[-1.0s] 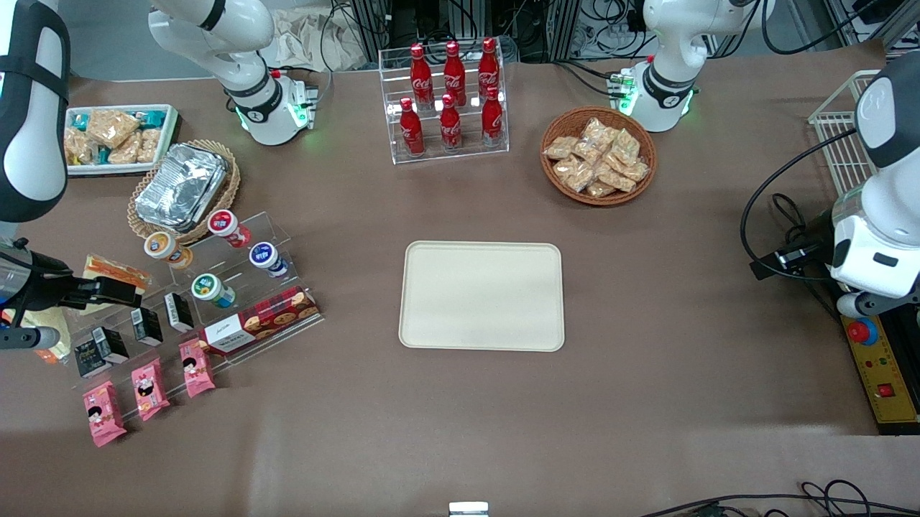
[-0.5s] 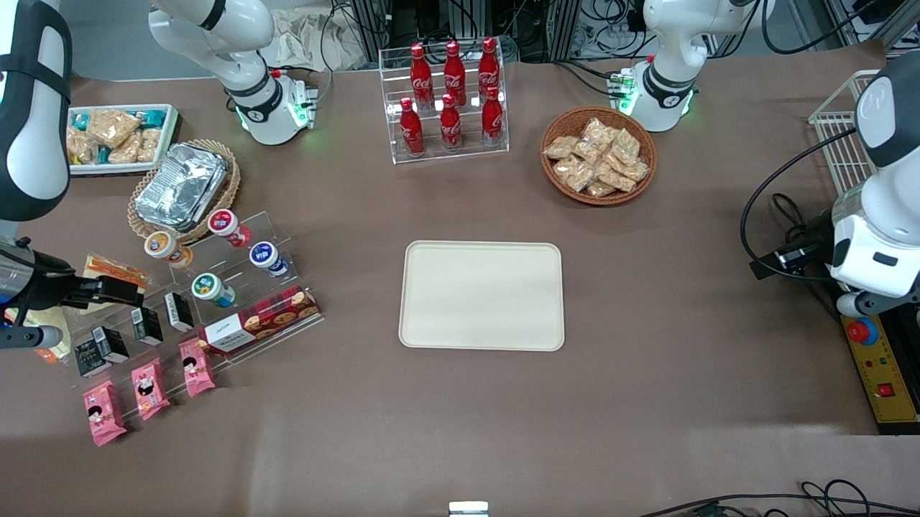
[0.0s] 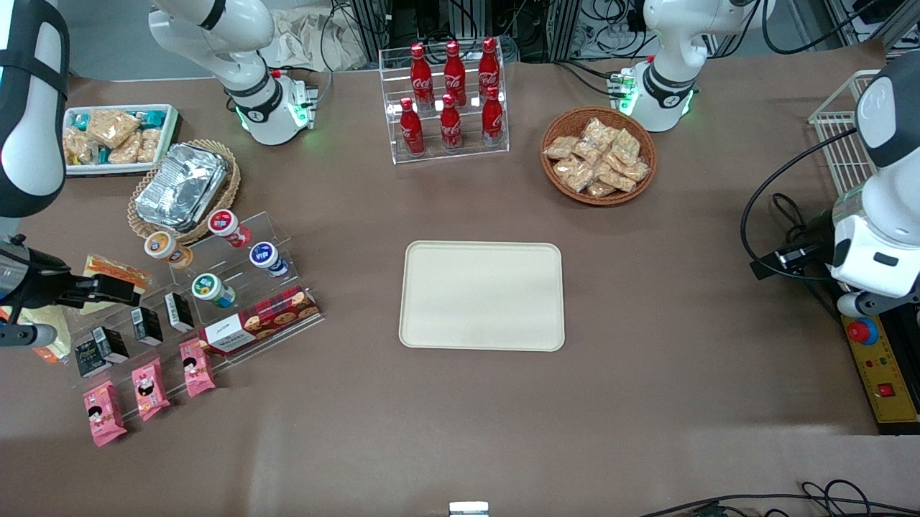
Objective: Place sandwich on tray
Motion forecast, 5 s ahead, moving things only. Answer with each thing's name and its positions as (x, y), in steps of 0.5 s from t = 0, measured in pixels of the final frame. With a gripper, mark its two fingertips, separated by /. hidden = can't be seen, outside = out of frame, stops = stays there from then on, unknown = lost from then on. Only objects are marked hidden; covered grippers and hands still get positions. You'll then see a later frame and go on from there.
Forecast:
left gripper: (135, 287)/(138, 300) (109, 281)/(112, 293) (82, 280)/(85, 290) (54, 279)/(59, 289) (27, 279)/(32, 287) (20, 291)/(26, 299) (24, 292)/(30, 300) (32, 288)/(37, 297) (36, 295)/(27, 305) (29, 298)/(14, 312) (14, 295)/(4, 315)

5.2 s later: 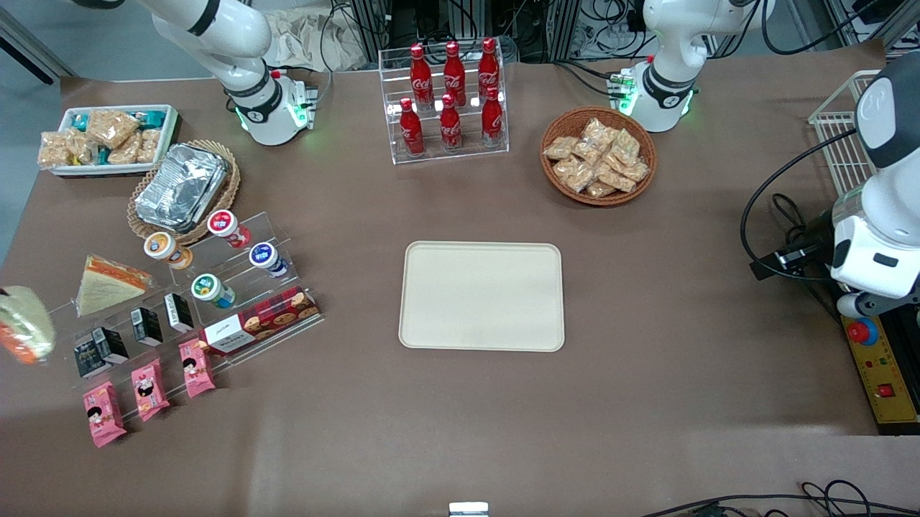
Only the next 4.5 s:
wrapped triangular sandwich: (23, 323) (173, 319) (365, 283) (440, 300) (464, 317) (471, 320) stops
left gripper: (7, 293)/(0, 316) (147, 289)/(133, 315) (349, 270)/(339, 284) (435, 289)/(425, 301) (464, 307)/(454, 320) (474, 311)/(465, 324) (476, 313)/(466, 326) (456, 316)/(446, 332) (359, 334)/(344, 356) (267, 355)/(246, 379)

